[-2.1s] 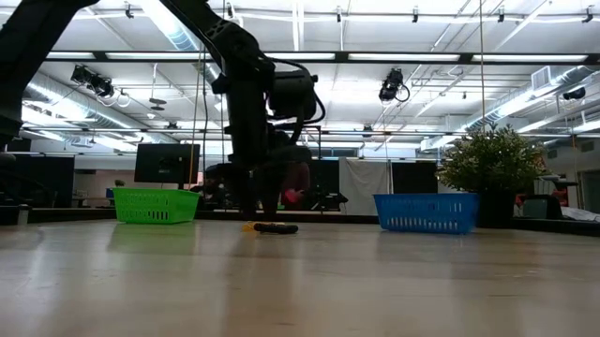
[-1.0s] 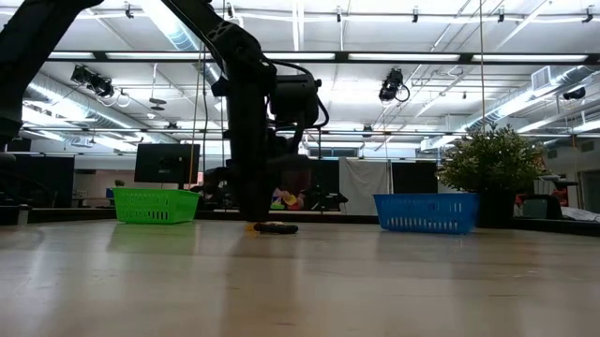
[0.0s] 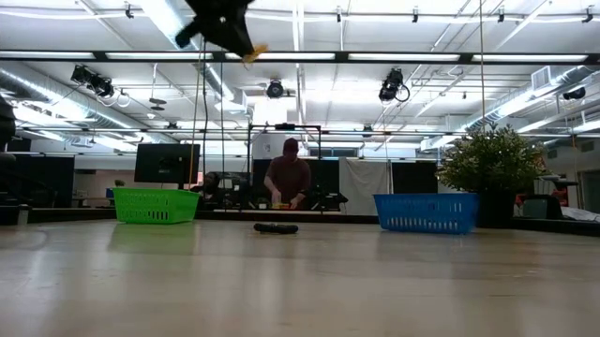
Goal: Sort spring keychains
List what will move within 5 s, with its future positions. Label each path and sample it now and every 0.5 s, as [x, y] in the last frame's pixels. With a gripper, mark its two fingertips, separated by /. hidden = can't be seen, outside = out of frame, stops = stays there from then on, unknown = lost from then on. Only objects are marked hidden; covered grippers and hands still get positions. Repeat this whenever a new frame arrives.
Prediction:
robot's left gripper: [249, 59]/[253, 57] outside outside outside outside outside outside outside outside outside outside

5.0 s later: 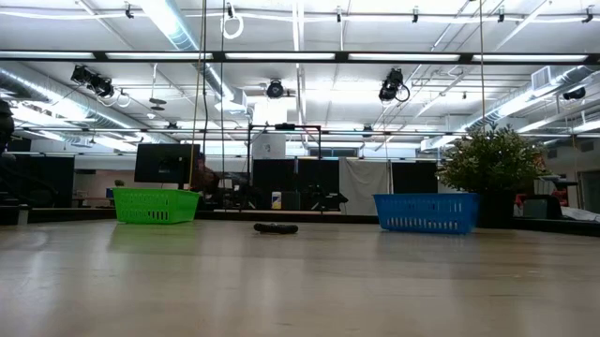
yellow spring keychain: hidden [458, 5] [447, 49] [428, 123] [434, 163] [439, 193] [440, 213] [439, 224] stops
robot's right gripper: outside outside [426, 20]/[427, 23] [411, 120]/[413, 121] [426, 159]/[428, 161] [425, 184]/[427, 185] [439, 209]/[441, 209] [433, 207]/[438, 208] [422, 139]/[426, 142] outside/[385, 2] outside

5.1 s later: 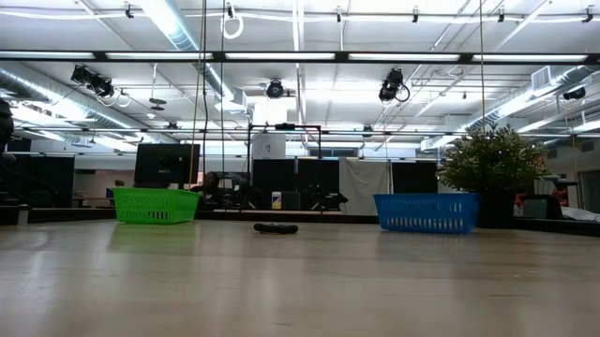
black spring keychain: [276, 228] [276, 228] [276, 228] [276, 228] [276, 228] [276, 228] [277, 228] [278, 228] [281, 205] [283, 128] [281, 63]
robot's left gripper: outside outside [293, 81]/[311, 62] [265, 142]/[284, 135] [260, 194]/[279, 192] [259, 221]/[277, 221] [261, 227]/[277, 227] [267, 226]/[273, 226] [268, 214]/[271, 214] [279, 132]/[281, 130] [263, 22]/[265, 20]

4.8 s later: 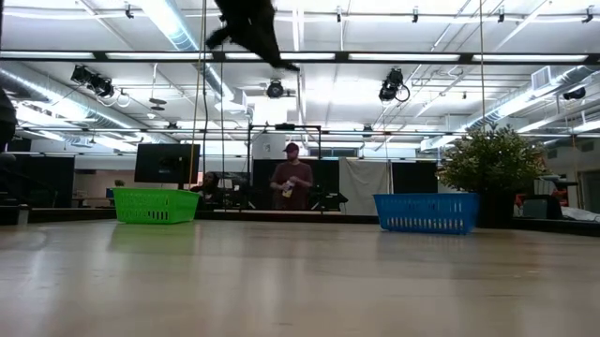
robot's left gripper: [276, 67]/[278, 65] outside outside outside outside outside outside outside outside outside outside

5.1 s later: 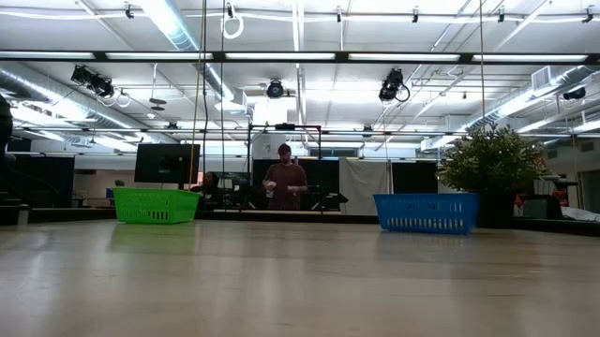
black spring keychain: hidden hidden hidden hidden hidden hidden hidden hidden [203, 39] [175, 119] [153, 189]
robot's left gripper: outside outside outside outside outside outside outside outside [199, 52]/[202, 52] [170, 140]/[174, 140] [147, 184]/[152, 184]

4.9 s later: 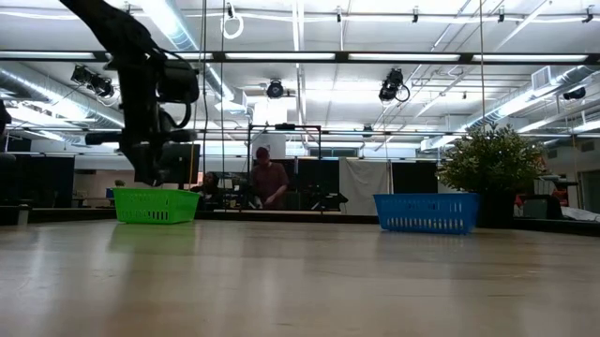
black spring keychain: [153, 183] [155, 211] [156, 216] stops
robot's left gripper: [149, 183]/[153, 183] [147, 183]/[155, 183] [168, 156]/[185, 153] [193, 58]/[204, 48] outside outside outside outside [149, 33]/[149, 33] [138, 74]/[138, 74] [140, 69]/[138, 67]

